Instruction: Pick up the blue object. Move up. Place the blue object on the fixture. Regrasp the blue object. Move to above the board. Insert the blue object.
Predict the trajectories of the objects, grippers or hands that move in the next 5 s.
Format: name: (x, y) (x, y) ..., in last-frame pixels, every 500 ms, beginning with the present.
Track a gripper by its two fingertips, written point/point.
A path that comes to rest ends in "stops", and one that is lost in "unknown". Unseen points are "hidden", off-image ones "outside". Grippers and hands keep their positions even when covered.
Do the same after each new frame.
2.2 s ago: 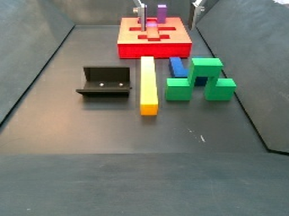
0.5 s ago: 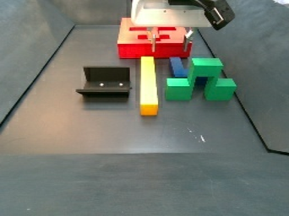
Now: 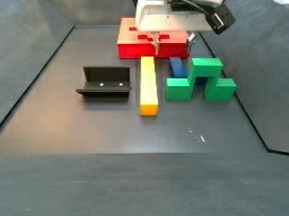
blue U-shaped block: (191, 72) (191, 72) (191, 72) (191, 72) (191, 72) (194, 71) (194, 71) (194, 71) (194, 73) (196, 53) (182, 47)
gripper: (157, 52)/(184, 52) (159, 57)/(186, 56) (160, 61)/(186, 60) (161, 65)/(187, 64) (161, 65)/(188, 64) (168, 65)/(180, 65) (168, 65)/(180, 64) (169, 65)/(181, 65) (169, 65)/(182, 65) (170, 48)/(183, 47) (155, 37)/(168, 37)

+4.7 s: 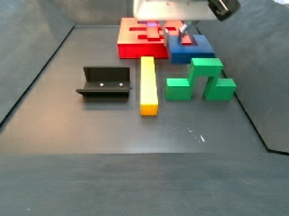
blue U-shaped block: (191, 50) (175, 45) (161, 43) (147, 44) (132, 46) (121, 51) (111, 56) (105, 56) (103, 59) (99, 63) (99, 67)
gripper: (164, 44)/(177, 44) (149, 35)/(163, 36) (137, 35)/(152, 36) (124, 35)/(139, 37) (114, 35)/(129, 37) (106, 41)/(120, 42) (91, 44)/(106, 46) (84, 39)/(99, 40) (79, 45)/(95, 45) (75, 45)/(91, 45) (77, 50)/(92, 50)

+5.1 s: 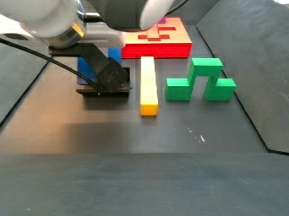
blue U-shaped block: (99, 68) (100, 70) (102, 72) (103, 71) (103, 71) (103, 71) (103, 71) (103, 71) (107, 71) stops
gripper: (77, 50)/(92, 50) (78, 51)/(93, 52) (81, 54)/(95, 55) (64, 48)/(98, 51) (57, 41)/(92, 42) (59, 43)/(93, 43) (65, 51)/(98, 50) (74, 58)/(107, 56) (75, 51)/(110, 49) (73, 47)/(107, 45) (71, 49)/(105, 48)

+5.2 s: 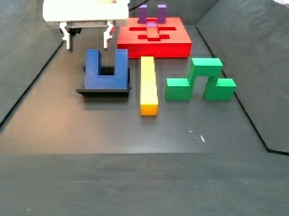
blue U-shaped block: (107, 71) (107, 71) (106, 70) (105, 69) (104, 68) (103, 64) (95, 39) (87, 1) hidden hidden hidden
gripper: (70, 50)/(103, 49) (72, 53)/(105, 52) (76, 60)/(108, 59) (85, 59)/(100, 58) (84, 57)/(98, 57) (83, 58)/(98, 57) (72, 26)/(89, 26) outside outside outside outside

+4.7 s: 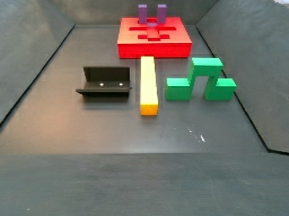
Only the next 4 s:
blue U-shaped block: hidden hidden hidden (152, 1) (150, 16) (151, 18) (152, 19) (153, 21) (155, 22)
gripper: outside outside outside outside (131, 2)/(143, 2) (131, 6)/(144, 7) (133, 7)/(146, 8) (134, 8)/(146, 9) (138, 9)/(150, 10)

